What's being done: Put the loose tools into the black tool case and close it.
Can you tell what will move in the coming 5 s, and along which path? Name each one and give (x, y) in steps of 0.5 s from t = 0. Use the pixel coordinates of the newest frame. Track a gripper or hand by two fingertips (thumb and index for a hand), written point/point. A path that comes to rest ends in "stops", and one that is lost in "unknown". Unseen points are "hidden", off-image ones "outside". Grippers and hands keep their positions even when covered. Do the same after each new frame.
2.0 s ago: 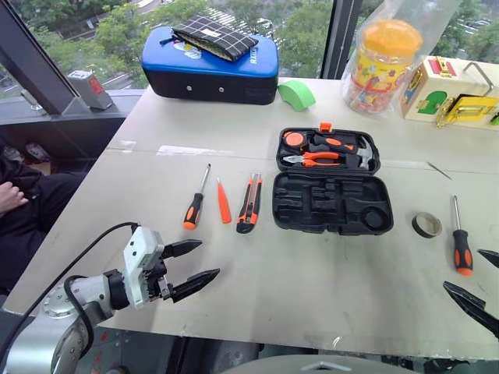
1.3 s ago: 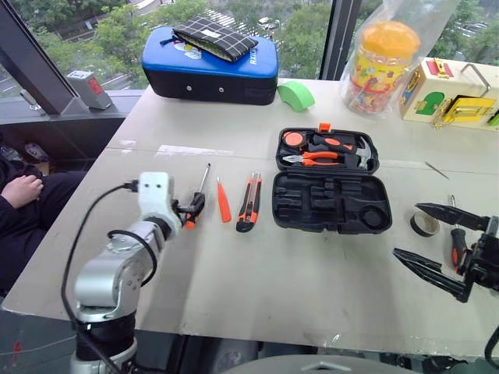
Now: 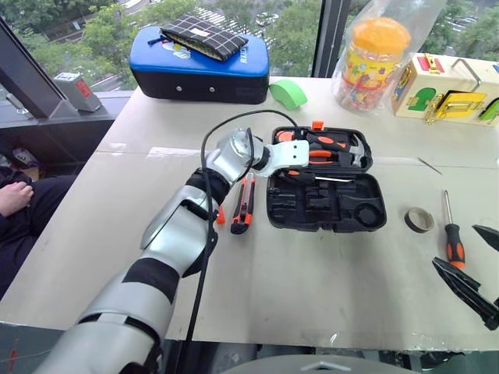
black and orange screwdriver: (310, 177) (305, 178) (306, 178) (306, 178) (306, 179) (305, 178) (298, 178) (307, 178) (306, 178) stops
black and orange screwdriver: (453, 235) (455, 236) (454, 235) (454, 235) (454, 236) (452, 235) (446, 186) (331, 181) (339, 187) (340, 194) (338, 194)
left gripper: (310, 176)/(307, 182) (304, 176)/(302, 182) (293, 148)/(296, 166) (310, 176)/(309, 180) (304, 158)/(307, 164) (315, 184)/(321, 221) (292, 186)/(301, 221) (230, 198)/(247, 228) (229, 197)/(247, 228) (235, 196)/(252, 228) (223, 195)/(244, 221)
right gripper: (473, 227)/(433, 260) (462, 189)/(431, 229) (458, 196)/(426, 235) (437, 201)/(404, 238) (472, 217)/(427, 233) (462, 240)/(437, 242) (447, 189)/(440, 203) (337, 180)/(336, 188) (340, 183)/(340, 192) (344, 161)/(342, 172) (334, 194)/(334, 202)

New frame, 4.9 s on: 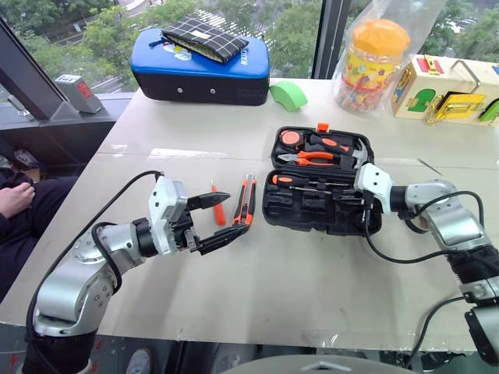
orange voltage tester pen: (218, 205) (221, 203) (223, 203) (253, 201) (283, 199) (307, 196) (304, 195) (300, 193) stops
left gripper: (231, 196)/(249, 227) (193, 191)/(223, 199) (209, 204)/(234, 203) (242, 199)/(257, 202) (274, 194)/(280, 201) (301, 188)/(299, 199) (298, 180)/(297, 196) (296, 172)/(294, 192) (299, 178)/(298, 185) (300, 183)/(300, 187) (300, 186)/(300, 190)
right gripper: (334, 194)/(334, 199) (338, 196)/(334, 216) (348, 195)/(337, 240) (373, 201)/(356, 246) (397, 208)/(375, 252) (419, 214)/(392, 257) (421, 213)/(393, 256) (422, 212)/(393, 254) (419, 213)/(390, 253) stops
person's hand: (27, 184)/(34, 192) (34, 179)/(41, 189) (37, 178)/(43, 189) (36, 178)/(42, 188) (36, 177)/(42, 187) (35, 178)/(41, 189) (36, 178)/(41, 188) (36, 178)/(42, 186) (36, 180)/(41, 187) (39, 181)/(46, 187) (40, 181)/(46, 187)

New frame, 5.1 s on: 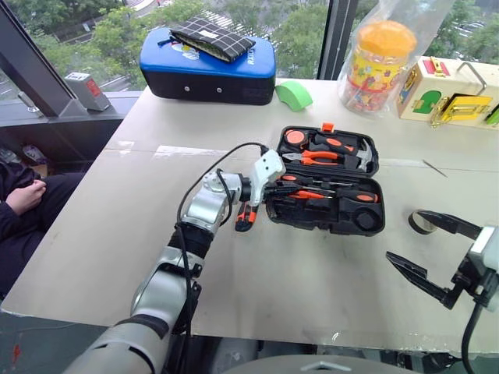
orange and black utility knife: (248, 203) (249, 203) (251, 203) (251, 203) (249, 203) (249, 203) (250, 203) (264, 197) (293, 182) (320, 213) (309, 213)
left gripper: (300, 187)/(299, 191) (301, 184)/(301, 188) (302, 193)/(302, 196) (304, 187)/(304, 191) (294, 186)/(294, 190) (276, 192)/(283, 196) (249, 202)/(271, 206) (255, 198)/(271, 207) (287, 176)/(286, 196) (303, 206)/(300, 221) (296, 206)/(293, 221)
right gripper: (417, 212)/(386, 253) (416, 213)/(386, 255) (415, 212)/(385, 253) (415, 214)/(385, 254) (416, 214)/(385, 255) (409, 211)/(381, 253) (398, 208)/(374, 251) (396, 209)/(376, 253) (406, 212)/(384, 255) (441, 203)/(418, 249) (440, 207)/(416, 252)

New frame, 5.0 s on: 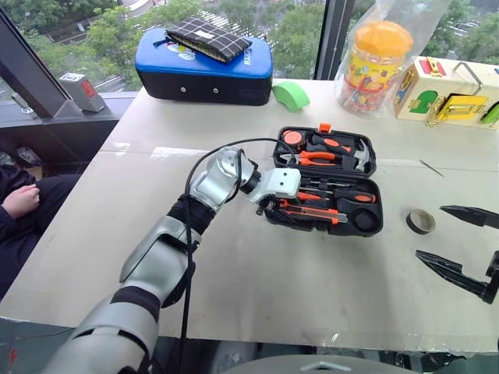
roll of black tape: (420, 221) (421, 222) (421, 223) (421, 222) (411, 221) (387, 219) (374, 220) (377, 221) (374, 224) (375, 224) (369, 224)
left gripper: (296, 206)/(293, 221) (305, 197)/(300, 213) (308, 212)/(307, 216) (313, 204)/(313, 220) (310, 199)/(311, 234) (291, 207)/(294, 242) (281, 212)/(284, 246) (285, 210)/(289, 245) (284, 198)/(291, 228) (265, 165)/(283, 176) (263, 153)/(280, 156)
right gripper: (440, 207)/(416, 252) (439, 208)/(414, 251) (438, 211)/(411, 249) (436, 217)/(412, 240) (416, 219)/(403, 231) (386, 221)/(378, 231) (370, 222)/(364, 232) (375, 224)/(369, 236) (372, 221)/(368, 240) (364, 167)/(360, 174) (367, 156)/(365, 161)
person's hand: (34, 185)/(40, 191) (36, 184)/(42, 190) (39, 184)/(44, 190) (38, 185)/(43, 190) (39, 184)/(44, 190) (42, 182)/(47, 187) (44, 179)/(49, 185) (45, 178)/(50, 184) (42, 180)/(47, 186) (44, 178)/(49, 184) (38, 182)/(43, 188)

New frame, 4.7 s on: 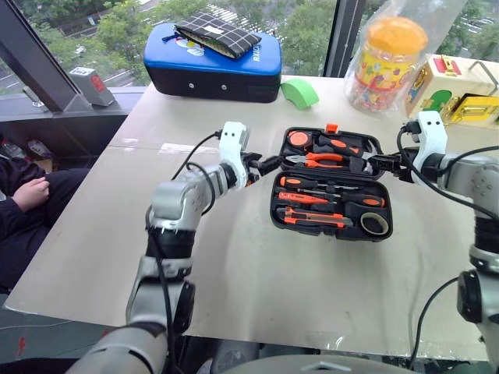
black and orange screwdriver: (313, 185) (304, 185) (296, 185) (289, 204) (289, 213) (289, 204) (291, 205) (290, 205) hidden hidden hidden
black and orange screwdriver: (347, 198) (338, 199) (330, 199) (326, 214) (328, 222) (326, 218) (329, 219) (328, 218) hidden hidden hidden
orange voltage tester pen: (304, 199) (295, 199) (286, 200) (281, 222) (283, 232) (280, 222) (283, 223) (282, 222) hidden hidden hidden
orange and black utility knife: (314, 218) (305, 219) (295, 220) (294, 243) (297, 254) (291, 243) (294, 245) (293, 243) hidden hidden hidden
roll of black tape: (374, 224) (365, 225) (355, 226) (356, 241) (361, 248) (355, 247) (357, 248) (357, 246) hidden hidden hidden
black tool case: (332, 185) (323, 185) (314, 185) (309, 199) (311, 203) (312, 192) (315, 193) (314, 192) (310, 206) (305, 220) (303, 212)
left gripper: (261, 157)/(283, 159) (264, 151)/(278, 155) (267, 146)/(273, 150) (255, 161)/(259, 166) (250, 168)/(253, 172) (254, 155)/(256, 160) (257, 156)/(259, 161) (255, 155)/(258, 160) (219, 175)/(225, 185) (195, 201)/(202, 214) (243, 214)/(244, 218)
right gripper: (370, 157)/(367, 162) (366, 155)/(364, 160) (362, 152)/(361, 158) (356, 161)/(356, 167) (359, 166)/(358, 171) (369, 168)/(367, 172) (366, 168)/(364, 172) (368, 167)/(367, 172) (383, 218)/(375, 231) (383, 268)/(371, 287) (330, 255)/(328, 259)
person's hand: (44, 178)/(49, 184) (33, 185)/(38, 191) (22, 192)/(28, 198) (22, 192)/(28, 198) (28, 189)/(34, 195) (28, 190)/(33, 196) (31, 187)/(37, 193) (30, 188)/(35, 194) (34, 187)/(39, 193) (36, 185)/(41, 191) (29, 185)/(34, 192)

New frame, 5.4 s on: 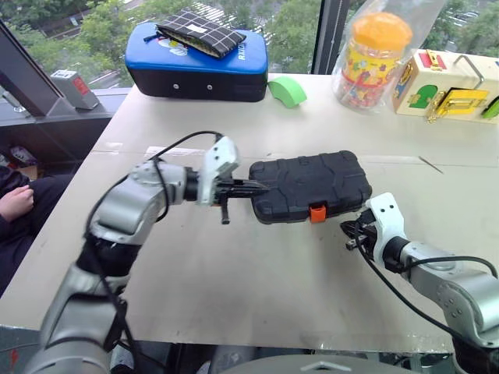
left gripper: (269, 186)/(269, 190) (282, 186)/(282, 190) (282, 186)/(282, 190) (284, 186)/(284, 190) (285, 187)/(285, 191) (286, 187)/(286, 191) (287, 188)/(287, 192) (288, 189)/(288, 192) stops
right gripper: (342, 223)/(340, 227) (317, 225)/(314, 228) (313, 222)/(310, 225) (314, 213)/(312, 217) (316, 206)/(314, 209) (321, 203)/(319, 206) (319, 213)/(317, 216) (318, 222)/(316, 225) (317, 217)/(315, 220) (319, 202)/(316, 205) (320, 206)/(318, 210)
person's hand: (29, 185)/(34, 192) (35, 185)/(41, 190) (37, 184)/(42, 190) (38, 183)/(44, 189) (40, 183)/(45, 188) (41, 182)/(46, 188) (41, 182)/(47, 188) (42, 183)/(47, 188) (43, 183)/(47, 188) (45, 182)/(50, 188) (47, 182)/(52, 188)

